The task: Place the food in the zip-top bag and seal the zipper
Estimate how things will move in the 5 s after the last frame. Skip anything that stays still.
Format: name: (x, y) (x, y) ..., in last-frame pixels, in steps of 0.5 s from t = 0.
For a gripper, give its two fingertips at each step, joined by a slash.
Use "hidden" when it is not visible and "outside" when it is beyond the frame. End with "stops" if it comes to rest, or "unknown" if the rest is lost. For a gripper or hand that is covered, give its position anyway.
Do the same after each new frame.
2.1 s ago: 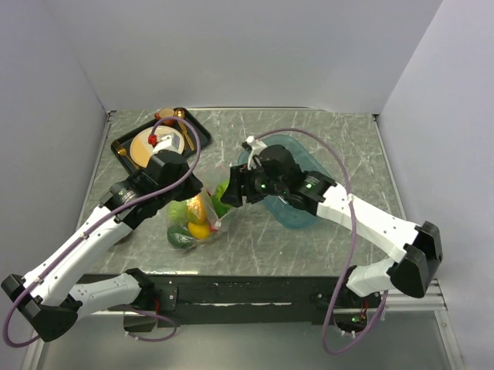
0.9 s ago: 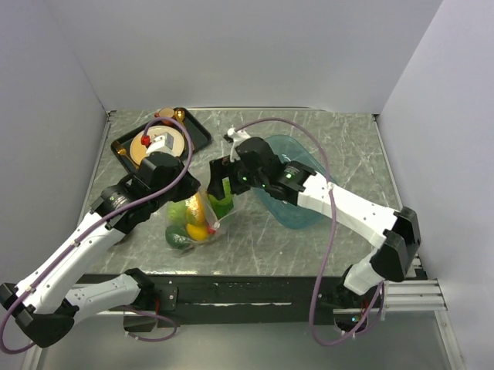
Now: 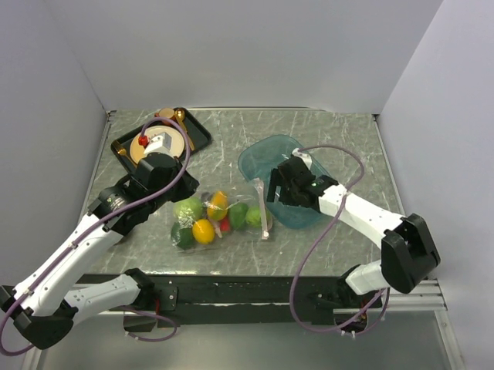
clear zip-top bag: (222, 214) (222, 214) (222, 214) (222, 214) (222, 214) (222, 214) (209, 208) (189, 197) (191, 200) (193, 197) (189, 189)
bumpy bright green fruit: (256, 217) (256, 217) (256, 217) (256, 217) (256, 217) (256, 216) (237, 206) (203, 191) (212, 196) (211, 200) (197, 206)
orange-green mango: (218, 206) (218, 206) (218, 206) (218, 206) (218, 206) (218, 206) (202, 206) (172, 209) (172, 210) (176, 209) (174, 204)
yellow lemon: (203, 230) (203, 230) (203, 230) (203, 230) (203, 230) (203, 230) (199, 227) (191, 222) (192, 224) (196, 223) (195, 219)
dark green avocado: (183, 235) (183, 235) (183, 235) (183, 235) (183, 235) (183, 235) (180, 235) (175, 235) (173, 235) (179, 234) (182, 227)
pale green cabbage: (188, 210) (188, 210) (188, 210) (188, 210) (188, 210) (188, 210) (180, 209) (163, 209) (163, 211) (164, 211) hidden
green pepper: (238, 215) (238, 215) (238, 215) (238, 215) (238, 215) (238, 215) (221, 208) (189, 198) (189, 200) (194, 195) (192, 183)
small red fruit: (225, 224) (225, 224) (225, 224) (225, 224) (225, 224) (225, 224) (219, 220) (207, 214) (207, 218) (207, 219) hidden
robot's left gripper: (196, 182)/(197, 182) (198, 185)/(200, 184) (232, 189)/(240, 188) (265, 194)/(270, 194) (253, 194)/(269, 194) (259, 196)/(261, 196) (221, 178)/(221, 178) (176, 175)/(176, 175) (182, 173)/(182, 173) (186, 174)/(186, 174) (183, 169)/(183, 169)
robot's right gripper: (271, 197)/(296, 200) (263, 194)/(285, 199) (304, 178)/(326, 191) (317, 180)/(338, 195) (314, 183)/(335, 197) (313, 185)/(335, 198) (296, 192)/(314, 201) (260, 193)/(278, 198) (234, 174)/(254, 177) (232, 182)/(233, 182) (211, 171)/(211, 171)

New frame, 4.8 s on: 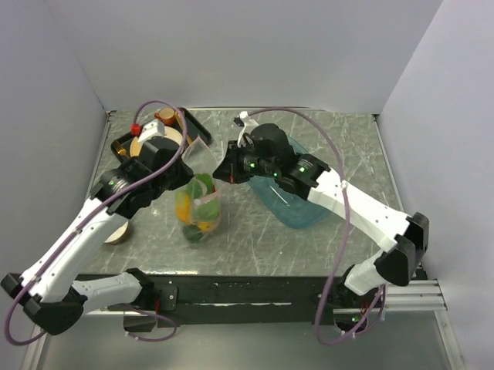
clear zip-top bag: (198, 193) (171, 180) (186, 203) (196, 216) (198, 216) (200, 215) (200, 215) stops
bumpy bright green fruit: (207, 209) (173, 200) (194, 214) (207, 224) (207, 224) (208, 225) (208, 225) (208, 225) (209, 226) stops
teal plastic tub: (287, 181) (287, 181) (289, 182) (289, 182) (288, 182) (287, 183) (288, 182) (284, 183) (279, 180) stops
orange-green mango: (183, 207) (152, 200) (172, 215) (185, 225) stops
yellow lemon: (204, 223) (174, 211) (187, 229) (196, 240) stops
dark green avocado: (193, 231) (156, 217) (169, 237) (177, 249) stops
green pepper: (201, 186) (169, 176) (183, 192) (193, 203) (193, 204) (194, 204) (195, 204) (195, 204) (197, 205) stops
robot's left gripper: (190, 170)/(190, 170) (155, 157)/(155, 157) (185, 181)/(185, 181) (204, 177)/(204, 177) (209, 176)/(209, 176) (209, 177)/(209, 177) (209, 179)/(209, 179) (209, 179)/(209, 179) (211, 181)/(211, 181) (213, 180)/(213, 180) (217, 184)/(217, 184)
robot's right gripper: (215, 174)/(215, 174) (197, 168)/(197, 168) (220, 203)/(220, 203) (247, 189)/(270, 190) (260, 215)/(281, 216) (258, 210)/(280, 211) (267, 179)/(290, 183) (247, 170)/(268, 173) (247, 164)/(269, 168) (239, 190)/(258, 192) (230, 188)/(237, 189)

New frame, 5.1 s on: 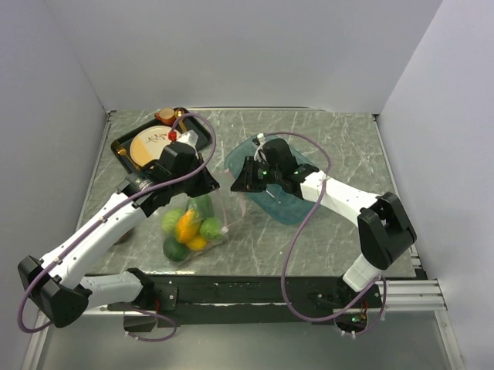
clear zip-top bag: (204, 216) (210, 216) (212, 214) (212, 214) (213, 213) (214, 213) (215, 213) (216, 213) (216, 212) (213, 211) (209, 210)
bumpy bright green fruit: (211, 228) (215, 227) hidden hidden hidden hidden hidden (225, 223) (225, 221) (222, 220) (215, 219)
orange-green mango: (188, 225) (192, 222) hidden (198, 215) (199, 215) (200, 214) (200, 214) (200, 214) (200, 214) (198, 214) (193, 211)
pale green cabbage: (174, 222) (177, 220) hidden (181, 216) stops
green pepper: (201, 207) (210, 206) (210, 203) (212, 201) (214, 200) (215, 200) (216, 200) (217, 200) (216, 199) (215, 200) (210, 198)
robot's left gripper: (218, 185)/(218, 185) (230, 204)/(238, 204) (214, 215)/(233, 210) (231, 234)/(246, 225) (233, 232)/(244, 222) (238, 229)/(245, 221) (242, 233)/(250, 222) (244, 239)/(253, 226) (246, 228)/(249, 223) (243, 223)/(243, 223) (234, 221)/(234, 221)
robot's right gripper: (231, 189)/(234, 189) (238, 179)/(238, 179) (241, 178)/(241, 178) (242, 177)/(242, 177) (243, 177)/(243, 177) (244, 178)/(244, 178) (244, 179)/(244, 179) (244, 179)/(244, 179) (245, 179)/(245, 179) (244, 180)/(248, 181) (256, 198)/(264, 202)

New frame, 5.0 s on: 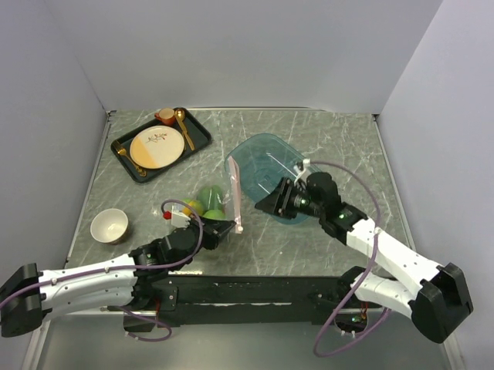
bumpy bright green fruit: (215, 219) (218, 220) (218, 220) (219, 219) (219, 219) (219, 219) (221, 219) (222, 220) (220, 222) (223, 225) (220, 227)
orange-green mango: (192, 211) (197, 212) (197, 212) (197, 212) (197, 212) (197, 212) (198, 212) (199, 212) stops
green pepper: (210, 198) (214, 199) (215, 199) (215, 199) (215, 199) (215, 199) (217, 198) (218, 199) (218, 200) (219, 203) (219, 206)
robot's left gripper: (234, 221)/(234, 221) (238, 223)/(238, 223) (237, 222)/(237, 222) (238, 220)/(238, 220) (238, 221)/(238, 221) (237, 220)/(237, 220) (235, 222)/(235, 220) (237, 222)/(237, 222) (235, 227)/(235, 227) (238, 233)/(238, 233) (236, 236)/(236, 236)
robot's right gripper: (255, 205)/(262, 209) (240, 223)/(245, 227) (244, 223)/(249, 227) (242, 225)/(246, 228) (240, 226)/(242, 228) (241, 228)/(242, 228) (241, 224)/(242, 225) (241, 224)/(242, 225) (241, 225)/(242, 226) (242, 225)/(243, 226) (247, 218)/(248, 219)

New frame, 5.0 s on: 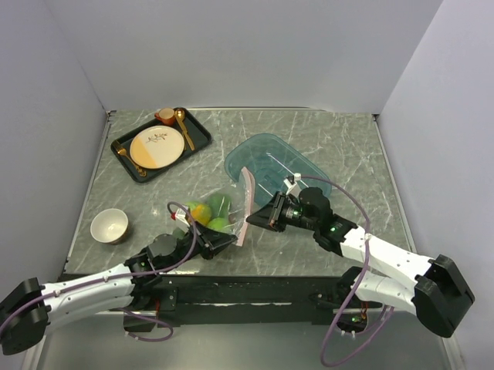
clear zip-top bag: (216, 216) (217, 217) (220, 219) (223, 221) (226, 223) (229, 222) stops
bumpy bright green fruit: (219, 227) (218, 230) (221, 231) (225, 232) (228, 233) (230, 232) stops
orange-green mango: (200, 216) (200, 217) (204, 217) (210, 217) (213, 216) (216, 215) stops
green pepper: (219, 206) (221, 208) (225, 210) (230, 210) (234, 210) (236, 210) stops
robot's left gripper: (236, 237)/(236, 237) (233, 239)/(233, 239) (235, 243)/(235, 243) (237, 245)/(237, 245) (240, 249)/(240, 249) (242, 250)/(242, 250) (245, 253)/(245, 253) (248, 252)/(249, 252) (242, 253)/(252, 252) (230, 254)/(248, 253) (223, 217)/(246, 219)
robot's right gripper: (248, 218)/(248, 218) (252, 210)/(252, 211) (256, 211)/(257, 212) (266, 204)/(267, 205) (272, 199)/(273, 200) (277, 195)/(278, 195) (280, 192)/(281, 193) (279, 192)/(280, 193) (278, 191)/(286, 197) (288, 184)/(299, 190) (305, 189)/(320, 197)

